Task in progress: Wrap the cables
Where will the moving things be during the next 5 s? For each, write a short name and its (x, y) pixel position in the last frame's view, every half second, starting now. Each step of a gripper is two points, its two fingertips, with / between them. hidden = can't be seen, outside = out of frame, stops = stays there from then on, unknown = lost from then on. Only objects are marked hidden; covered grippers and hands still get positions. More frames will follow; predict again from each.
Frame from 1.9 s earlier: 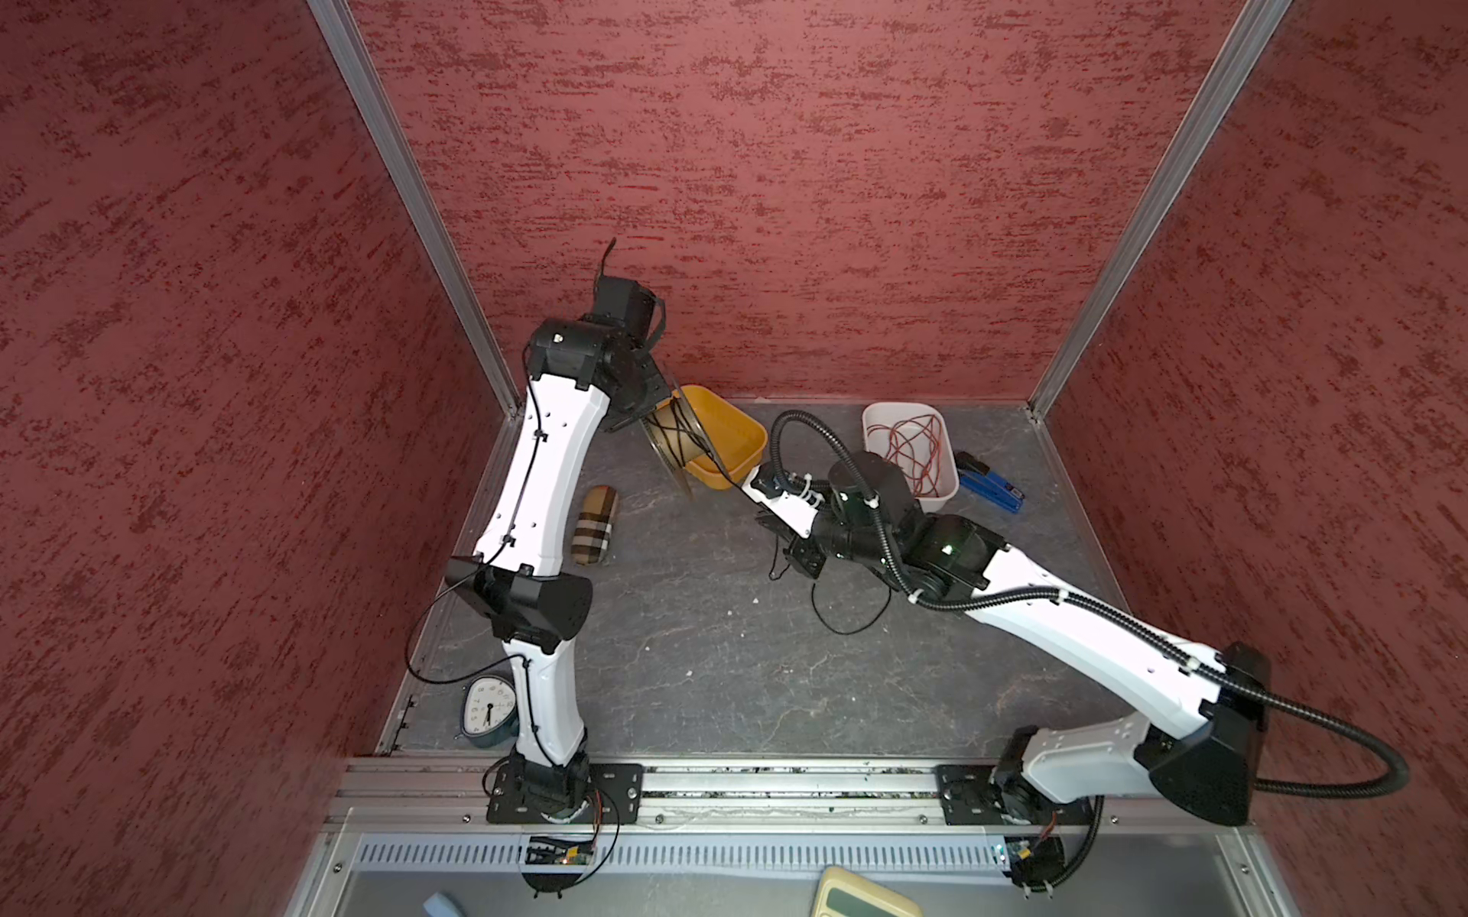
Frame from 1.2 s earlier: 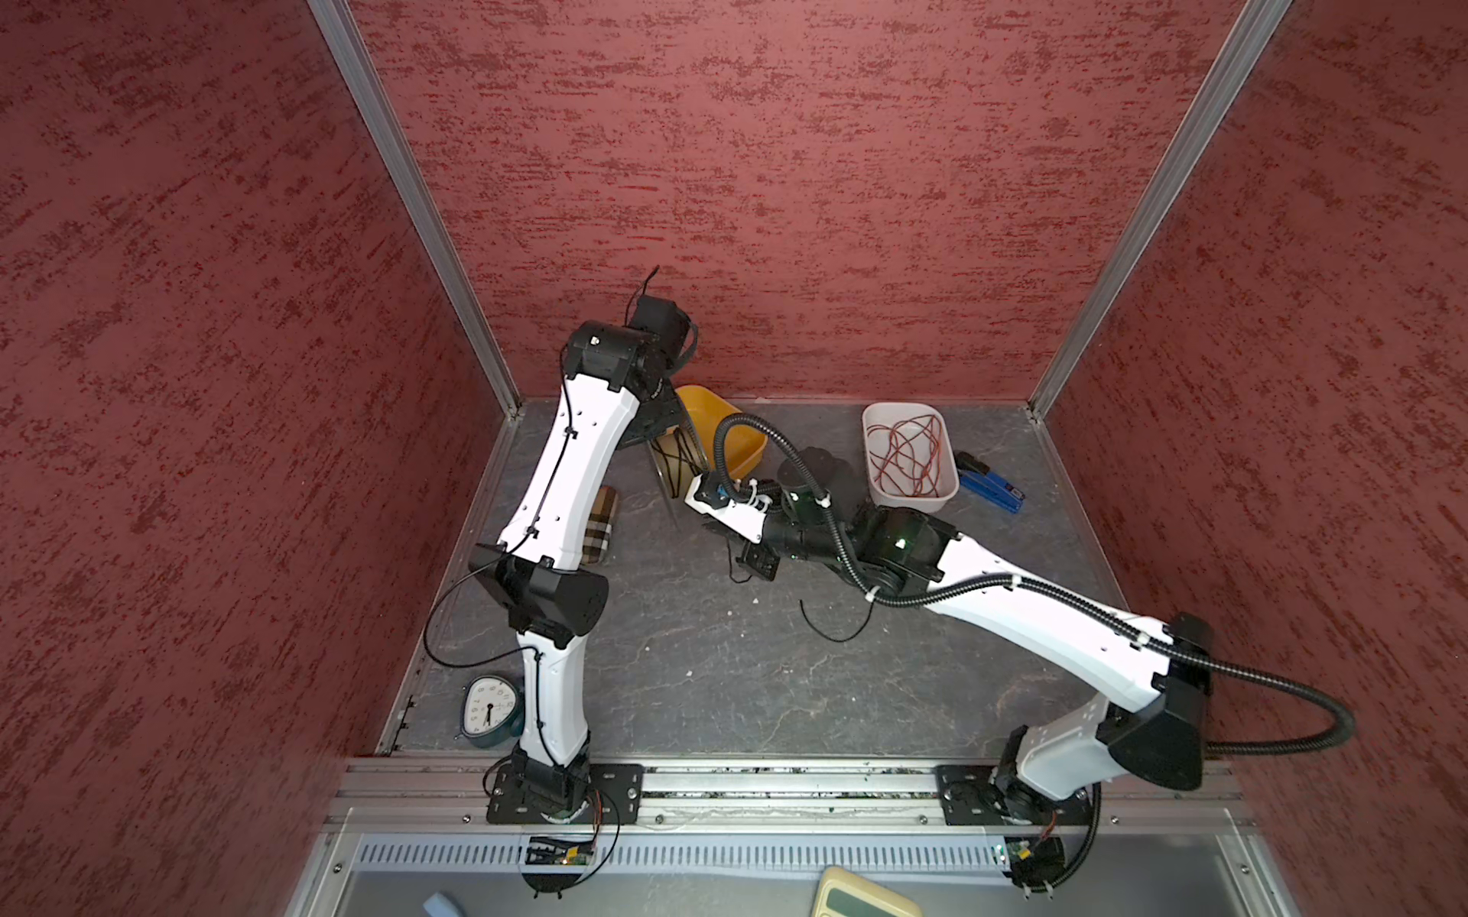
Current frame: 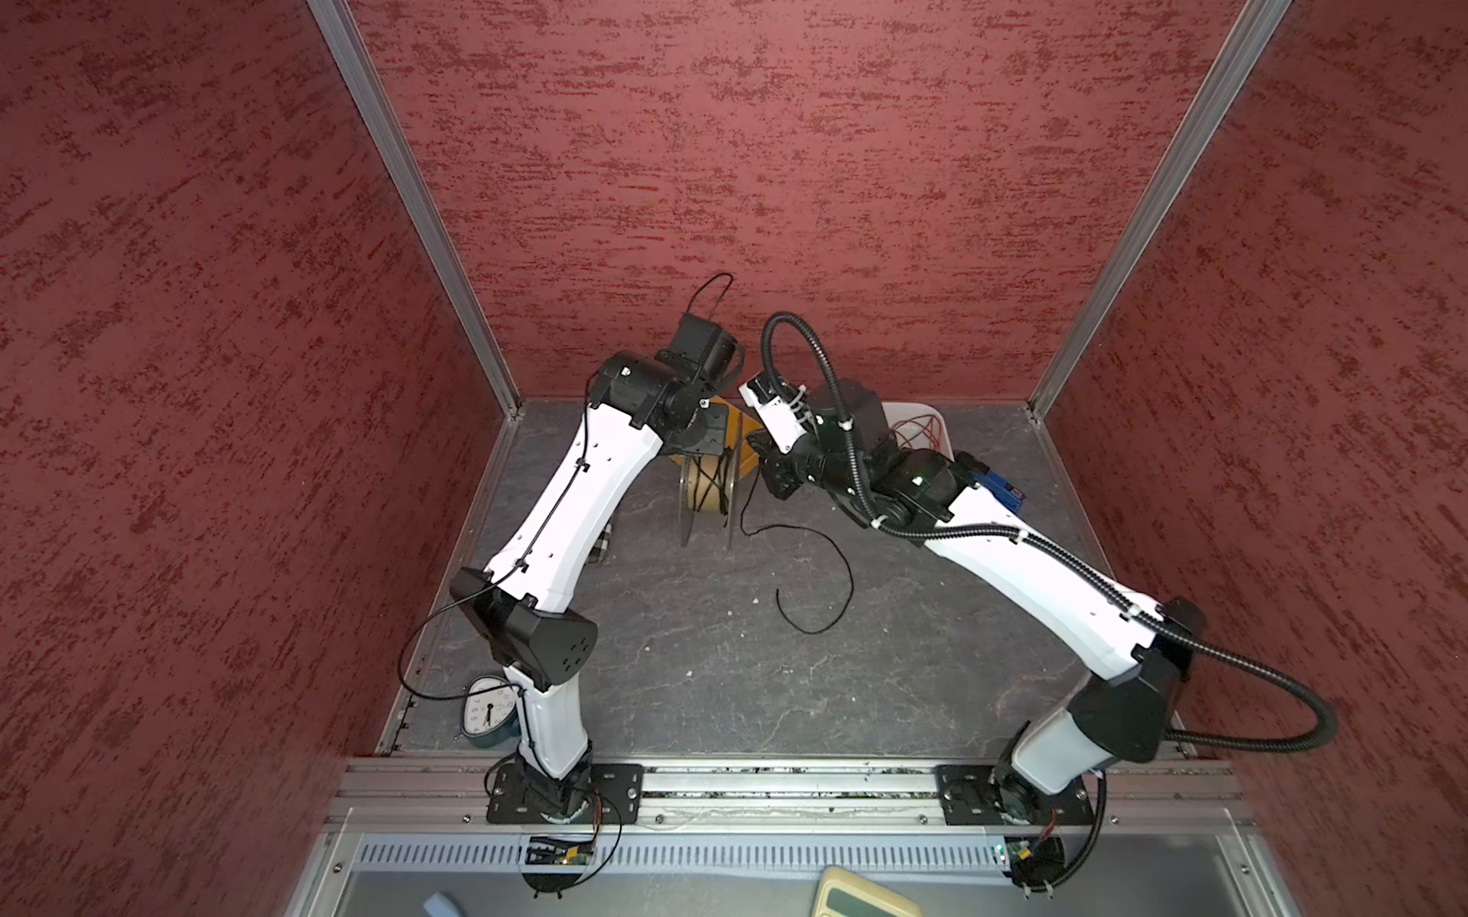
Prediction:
gray cable spool: (709, 486) (720, 491) (723, 491) (724, 474) (723, 453) (724, 428) (720, 403) (726, 390) (718, 382) (701, 383) (663, 408)
thin black cable: (775, 527) (789, 518) (807, 514) (814, 508) (806, 493) (748, 482) (731, 475) (736, 469) (735, 463) (724, 464) (697, 479)
robot's left gripper: (691, 437)/(695, 438) (714, 443)/(718, 445) (711, 452)/(715, 453) (679, 423)/(683, 424) (695, 409)/(699, 409) (682, 385)/(686, 386) (675, 355)/(679, 355) (685, 349)/(689, 349) (678, 345)/(683, 345) (653, 344)/(657, 343) (617, 380)/(621, 378)
robot's right gripper: (752, 437)/(754, 436) (791, 405)/(797, 403) (826, 400)/(833, 400) (805, 464)/(833, 462) (814, 452)/(854, 441) (836, 446)/(884, 435) (819, 492)/(862, 474) (804, 505)/(836, 486) (769, 519)/(789, 505) (749, 522)/(750, 521) (716, 539)/(717, 538)

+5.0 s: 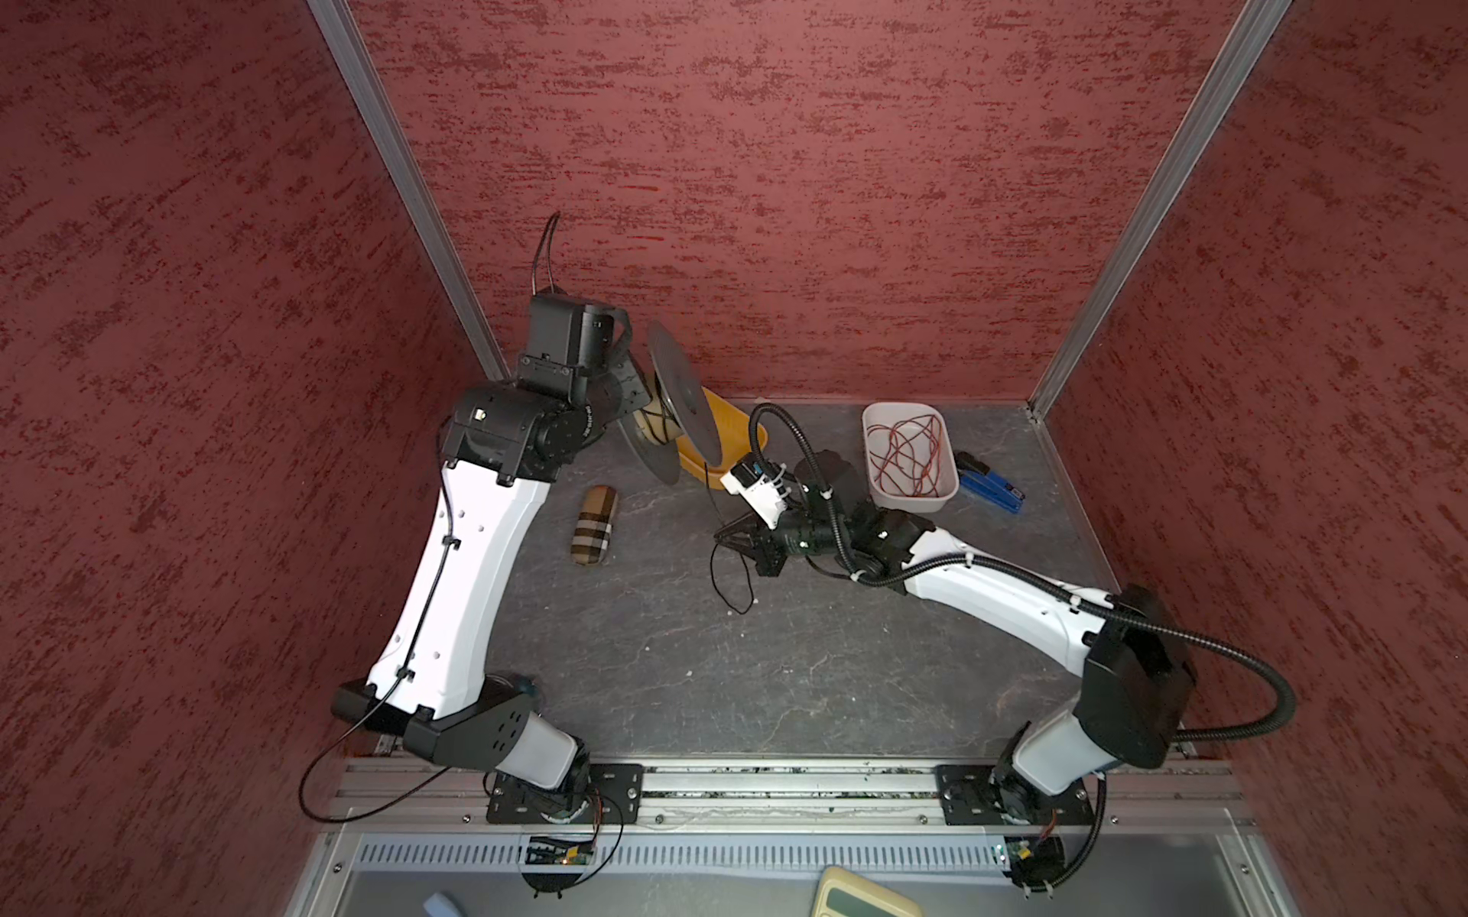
gray cable spool: (663, 408) (654, 452) (663, 486) (682, 499) (711, 507) (718, 484) (716, 440) (706, 413) stops
thin black cable: (697, 479) (690, 509) (707, 518) (718, 516) (741, 514) (746, 486) (739, 463) (726, 443) stops
robot's left gripper: (617, 380)/(621, 378) (614, 423)/(618, 421) (621, 452)/(625, 451) (658, 465)/(662, 465) (694, 463)/(698, 463) (697, 438)/(701, 439) (686, 394)/(690, 395) (668, 364)/(673, 365) (659, 368)/(664, 368) stops
robot's right gripper: (716, 539)/(717, 538) (697, 554)/(698, 553) (731, 488)/(732, 487) (739, 460)/(740, 459) (754, 438)/(758, 435) (791, 435)/(798, 433) (787, 464)/(812, 456) (793, 483)/(841, 464) (780, 493)/(824, 474) (784, 494)/(816, 489) (761, 482)/(784, 475)

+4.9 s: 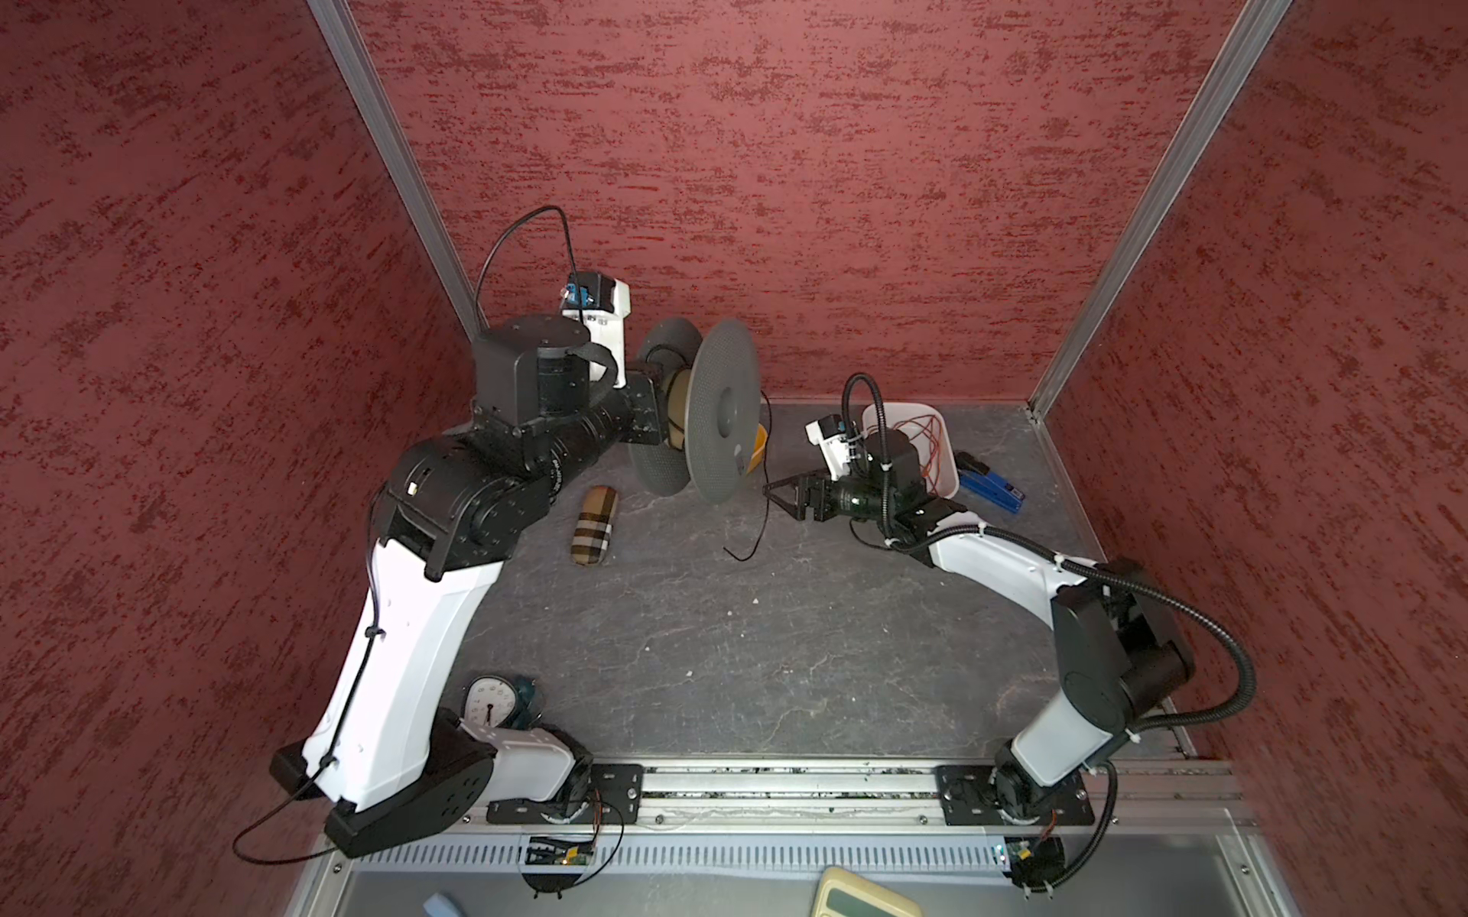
gray cable spool: (700, 410) (704, 413) (690, 410) (674, 424) (659, 441) (658, 469) (679, 492) (690, 497) (701, 494) (704, 486) (709, 479)
thin black cable: (713, 442) (718, 445) (716, 456) (700, 483) (687, 506) (684, 512) (700, 502) (710, 491) (715, 483) (713, 475) (716, 470)
robot's left gripper: (657, 369)/(661, 369) (663, 372)/(668, 372) (652, 373)/(656, 372) (636, 387)/(640, 385) (618, 408)/(622, 407) (617, 440)/(621, 439) (662, 453)/(666, 453) (678, 455)/(683, 456) (694, 455)/(697, 457) (684, 443)/(688, 444) (683, 437)/(687, 437)
robot's right gripper: (765, 489)/(790, 482) (763, 478)/(769, 477) (768, 505)/(769, 504) (745, 536)/(746, 536) (704, 556)/(705, 555) (717, 510)/(719, 509) (734, 455)/(735, 454) (760, 431)/(765, 428) (771, 460)/(775, 459) (779, 486)/(788, 483) (773, 486)/(790, 479)

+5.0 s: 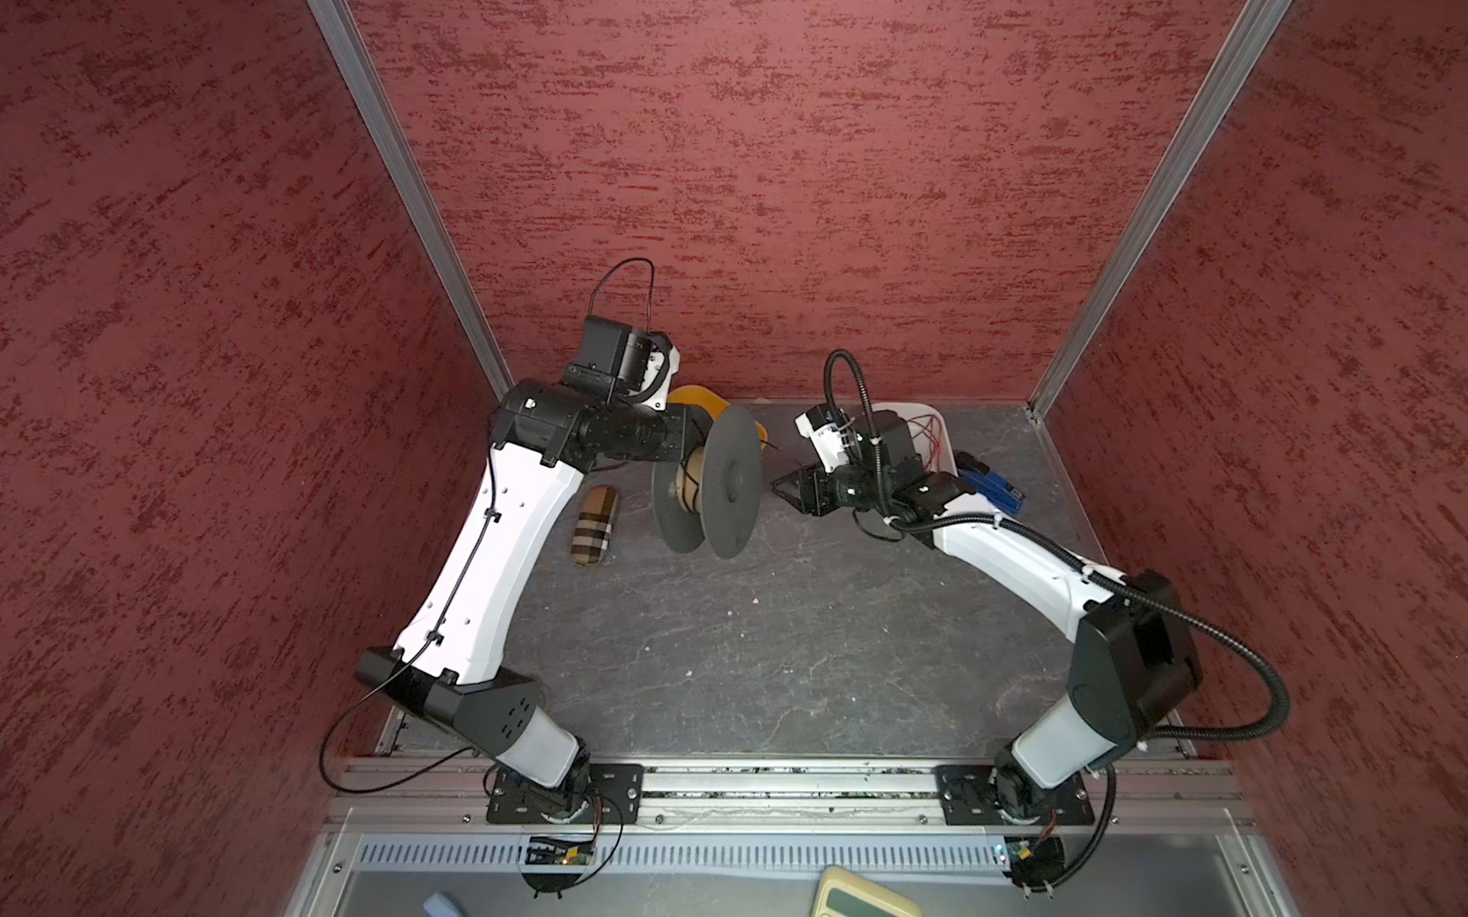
gray cable spool: (709, 479) (709, 480) (709, 483) (711, 486) (721, 488) (734, 461) (745, 470) (759, 470) (768, 470) stops
thin black cable: (716, 470) (717, 470) (715, 469) (706, 471) (714, 480) (729, 462) (741, 472) (755, 472) (764, 472) stops
robot's left gripper: (683, 437)/(687, 437) (680, 439)/(683, 439) (682, 444)/(685, 444) (685, 447)/(689, 447) (698, 453)/(701, 453) (696, 424)/(699, 423) (707, 445)/(709, 443) (723, 447)/(725, 446) (736, 448)/(738, 446) stops
robot's right gripper: (773, 486)/(790, 479) (780, 489)/(803, 481) (807, 478)/(835, 473) (814, 431)/(839, 431) (791, 422)/(812, 425) (807, 450)/(821, 454) (832, 425)/(828, 435) (826, 456)/(824, 467) (826, 460)/(824, 465) (828, 457)/(822, 468) (824, 453)/(823, 456)

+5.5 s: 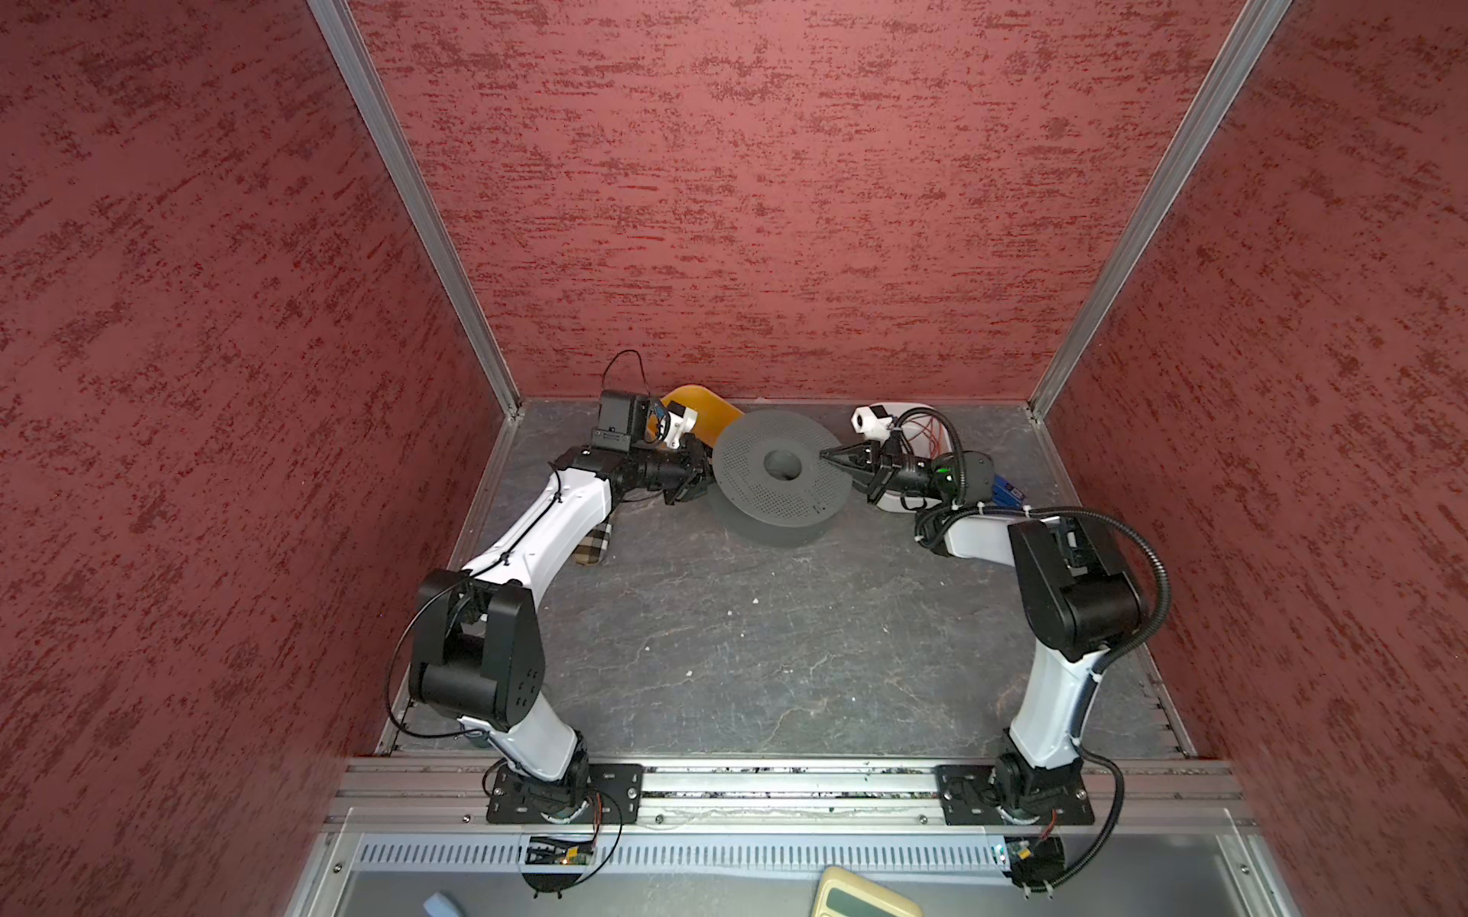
gray cable spool: (780, 477) (792, 479) (805, 481) (810, 488) (810, 513) (810, 534) (810, 542) (808, 545) (809, 549) stops
thin black cable: (773, 479) (784, 481) (796, 484) (801, 491) (799, 515) (797, 537) (796, 545) (796, 547) (796, 551) (800, 554) (807, 557)
robot's left gripper: (734, 478)/(741, 470) (730, 488)/(742, 474) (717, 499)/(737, 476) (709, 513)/(731, 489) (706, 522)/(727, 499) (719, 558)/(741, 536) (724, 566)/(746, 544) (720, 566)/(740, 544) (720, 558)/(740, 537) (729, 543)/(749, 524) (752, 527)/(770, 508)
robot's right gripper: (824, 451)/(824, 452) (828, 448)/(828, 449) (847, 459)/(846, 460) (852, 468)/(852, 469) (849, 497)/(848, 498) (847, 517)/(846, 519) (846, 527)/(846, 528) (844, 529)/(844, 530) (843, 536)/(847, 552) (851, 520)/(862, 541) (858, 522)/(872, 545)

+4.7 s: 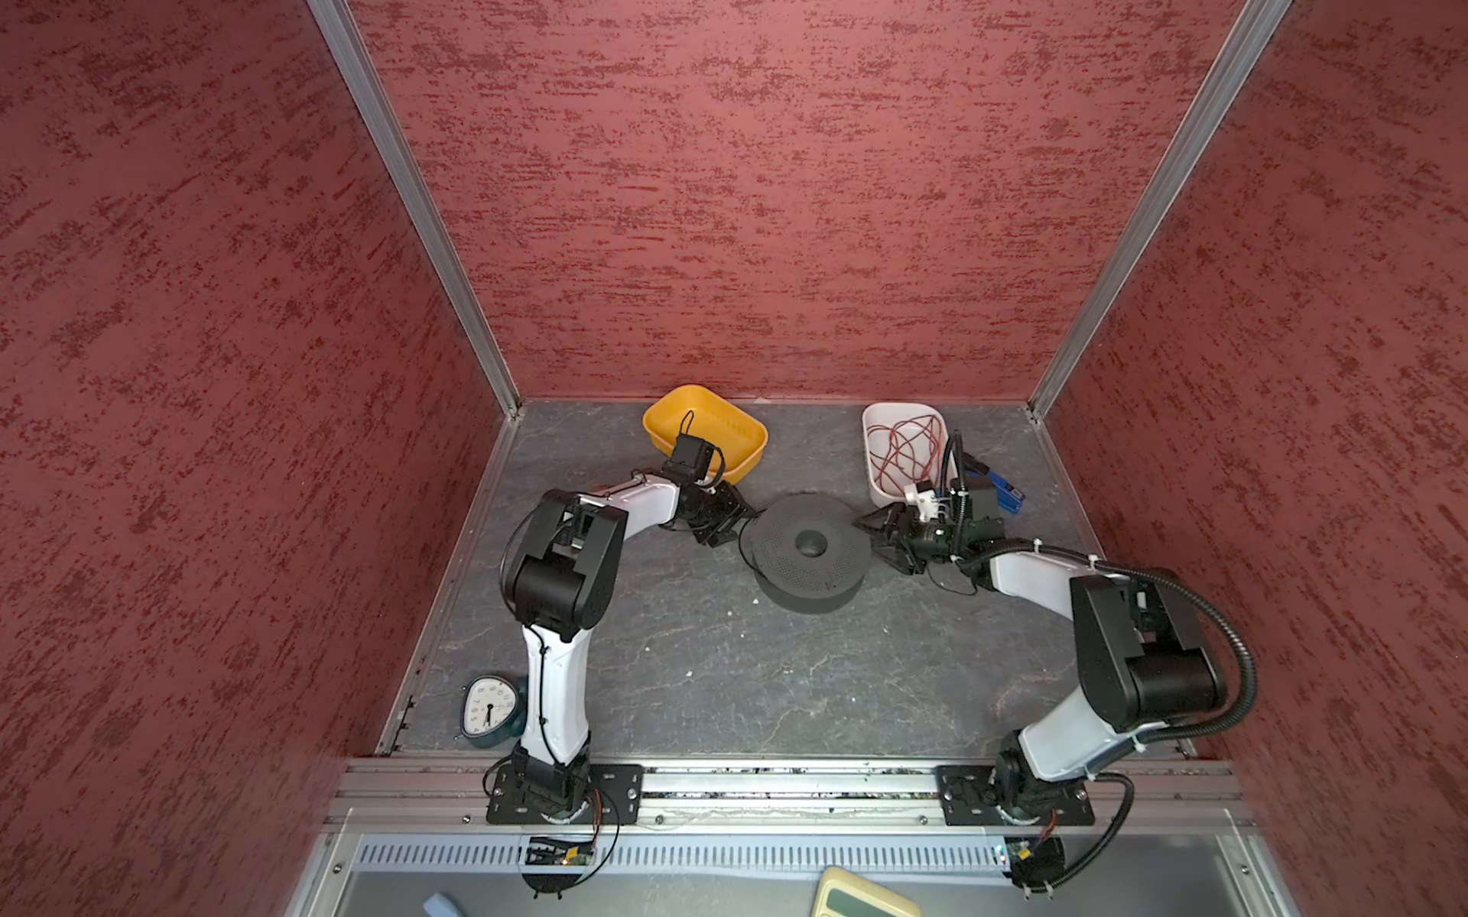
robot's left gripper: (737, 535)/(756, 516) (764, 529)/(781, 510) (763, 530)/(780, 511) (745, 528)/(764, 507) (720, 506)/(759, 476) (630, 502)/(681, 486) (565, 527)/(618, 514) (568, 531)/(620, 522) (569, 517)/(622, 510) (568, 517)/(622, 510) unknown
robot's right gripper: (855, 521)/(867, 544) (859, 526)/(872, 550) (862, 528)/(877, 551) (869, 513)/(888, 534) (882, 490)/(910, 511) (921, 487)/(966, 502) (942, 497)/(999, 504) (952, 526)/(1007, 533) (967, 500)/(1023, 512) (958, 508)/(1014, 517) unknown

